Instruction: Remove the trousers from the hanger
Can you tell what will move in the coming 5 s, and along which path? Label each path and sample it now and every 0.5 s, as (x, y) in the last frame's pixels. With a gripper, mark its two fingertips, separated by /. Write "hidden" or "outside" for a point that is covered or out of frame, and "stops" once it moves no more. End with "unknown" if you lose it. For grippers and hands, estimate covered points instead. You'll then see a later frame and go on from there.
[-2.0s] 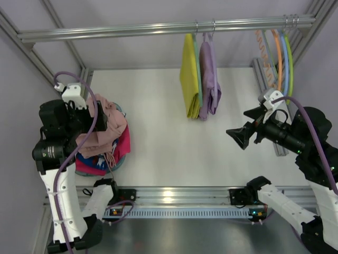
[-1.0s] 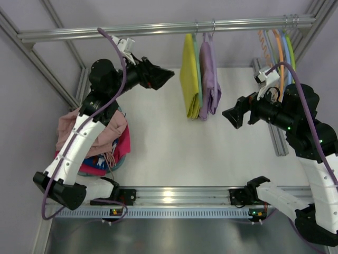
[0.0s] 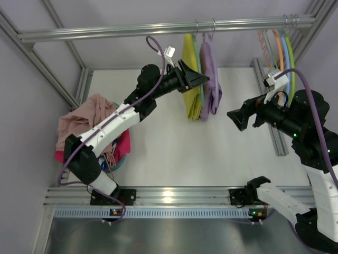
yellow trousers: (191, 78) (192, 90) (193, 89) (191, 91) (187, 91) (180, 88) (184, 88) (188, 102) (189, 110) (187, 113) (187, 108)
mint green hanger: (199, 68) (195, 66) (197, 59) (196, 75) (193, 84) (189, 82) (190, 83) (191, 94) (192, 97) (191, 94) (191, 92)
robot's left gripper: (204, 81)/(210, 79) (209, 75)/(209, 75) (211, 63)/(211, 63) (211, 80)/(211, 80) (199, 105)/(200, 106) (196, 105)/(196, 105) (196, 106)/(197, 106) (169, 102)/(175, 115) (166, 122)/(175, 139) (179, 115)/(188, 129) (181, 108)/(190, 117)
robot's right gripper: (228, 112)/(247, 101) (228, 111)/(248, 101) (228, 111)/(247, 101) (227, 110)/(245, 100) (215, 101)/(229, 92) (193, 83)/(201, 79) (182, 84)/(183, 84) (182, 91)/(182, 91) (183, 87)/(183, 87) (182, 85)/(183, 85) (182, 82)/(182, 82)

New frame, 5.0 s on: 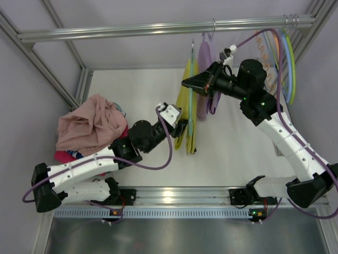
yellow trousers: (187, 108) (185, 108) (185, 103) (175, 81) (121, 63) (45, 135) (46, 144) (79, 135) (84, 131) stops
mint green hanger: (191, 92) (192, 93) (194, 92) (193, 100) (193, 107) (195, 108) (194, 108) (194, 108) (189, 112) (169, 126) (156, 131)
robot's left gripper: (181, 108)/(190, 117) (183, 108)/(184, 109) (180, 90)/(181, 91) (167, 50)/(169, 51) (89, 12)/(91, 13) outside (16, 123)/(18, 123) (75, 94)/(83, 95) (91, 89)/(113, 99) (128, 94)/(139, 115) (155, 105)/(158, 117)
robot's right gripper: (182, 82)/(182, 82) (184, 87)/(184, 87) (188, 92)/(188, 92) (186, 100)/(186, 100) (186, 110)/(186, 110) (186, 113)/(186, 113) (186, 115)/(186, 115) (186, 116)/(186, 116) (187, 124)/(187, 123) (172, 138)/(172, 138) (156, 144)/(156, 144)

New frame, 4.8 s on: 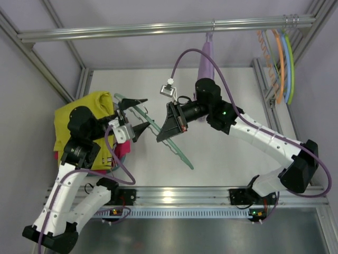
mint green hanger: (154, 129) (159, 135) (157, 127) (157, 122) (171, 108) (197, 94) (251, 98) (269, 83) (271, 70) (269, 60) (273, 64)
robot's left gripper: (148, 100)/(154, 120) (158, 115)/(159, 117) (153, 104)/(154, 106) (153, 101)/(153, 103) (148, 91)/(156, 110) (130, 81)/(149, 104) (126, 73)/(147, 92) (130, 75)/(150, 94) (130, 79)/(149, 99) stops
robot's right gripper: (157, 141)/(157, 141) (162, 143)/(162, 143) (182, 134)/(188, 121) (188, 133)/(188, 133) (199, 120)/(199, 120) (228, 116)/(229, 115) (281, 141)/(283, 140) (281, 109)/(283, 109) (288, 83)/(290, 82) (280, 74)/(282, 74) (288, 77)/(290, 77)

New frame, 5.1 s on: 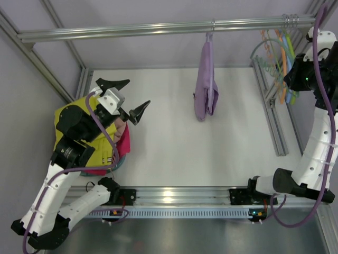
purple trousers: (206, 80) (206, 80) (206, 80) (206, 80) (206, 80) (205, 83) (207, 99) (209, 98) (214, 108) (213, 112) (215, 110)
lilac hanger: (210, 66) (210, 66) (210, 66) (210, 66) (210, 66) (209, 67) (211, 65) (211, 58) (214, 77) (217, 85) (219, 85)
robot's left gripper: (130, 80)/(150, 101) (132, 82)/(151, 102) (134, 86)/(152, 102) (118, 93)/(138, 103) (104, 94)/(127, 100) (106, 94)/(128, 100) (107, 94)/(129, 100) (108, 93)/(129, 99) (124, 94)/(142, 108) (168, 96)/(180, 116) (198, 107)/(211, 128)
robot's right gripper: (286, 78)/(287, 78) (276, 87)/(285, 86) (268, 97)/(294, 95) (238, 86)/(251, 87) (205, 78)/(213, 78) (194, 79)/(197, 82) (198, 70)/(199, 72) (199, 61)/(199, 63) (205, 89)/(205, 90) (207, 93)/(206, 93) (208, 93)/(207, 93)

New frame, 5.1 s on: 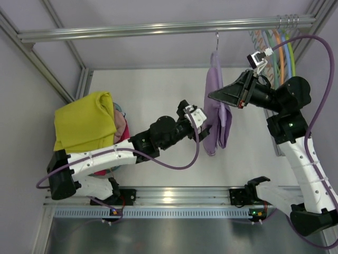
purple trousers: (217, 110) (217, 110) (219, 111) (217, 112) (218, 114) (217, 115) (218, 115) (217, 117) (215, 121) (210, 121) (201, 116)
lilac hanger: (219, 85) (222, 86) (222, 86) (222, 86) (223, 85) (222, 84) (223, 84) (223, 85) (221, 88) (219, 90) (217, 92)
robot's left gripper: (198, 107)/(211, 126) (197, 114)/(211, 133) (202, 123)/(216, 142) (196, 116)/(212, 132) (201, 130)/(215, 148) (201, 134)/(216, 150) (206, 137)/(221, 152) (197, 125)/(214, 138) (200, 113)/(217, 127) (203, 92)/(215, 102) (205, 89)/(205, 89)
robot's right gripper: (209, 94)/(209, 94) (213, 96)/(212, 96) (213, 96)/(212, 96) (213, 96)/(212, 96) (212, 91)/(212, 92) (212, 87)/(211, 89) (213, 85)/(212, 86) (213, 87)/(212, 88) (212, 92)/(211, 93) (211, 94)/(211, 95) (211, 101)/(210, 102)

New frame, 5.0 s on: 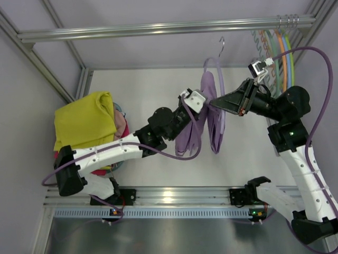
purple trousers: (201, 119) (191, 77) (161, 55) (71, 74) (34, 151) (72, 132) (91, 127) (95, 127) stops
lilac hanger: (217, 91) (217, 100) (221, 115) (220, 115) (221, 109) (221, 108) (230, 105) (241, 91) (246, 66) (251, 56) (252, 60)
robot's left gripper: (206, 91)/(206, 91) (192, 48)/(192, 48) (146, 14)/(146, 14) (49, 39)/(49, 39) outside (64, 94)/(64, 94) (84, 97)/(105, 100) (82, 80)/(109, 85) (92, 82)/(117, 89) stops
robot's right gripper: (211, 100)/(210, 101) (208, 111)/(208, 111) (211, 129)/(212, 128) (210, 129)/(211, 129) (211, 124)/(212, 123) (210, 123)/(211, 123) (216, 123)/(217, 123) (231, 95)/(231, 96) (238, 61)/(237, 63) (245, 59)/(244, 61) (248, 64)/(247, 66)

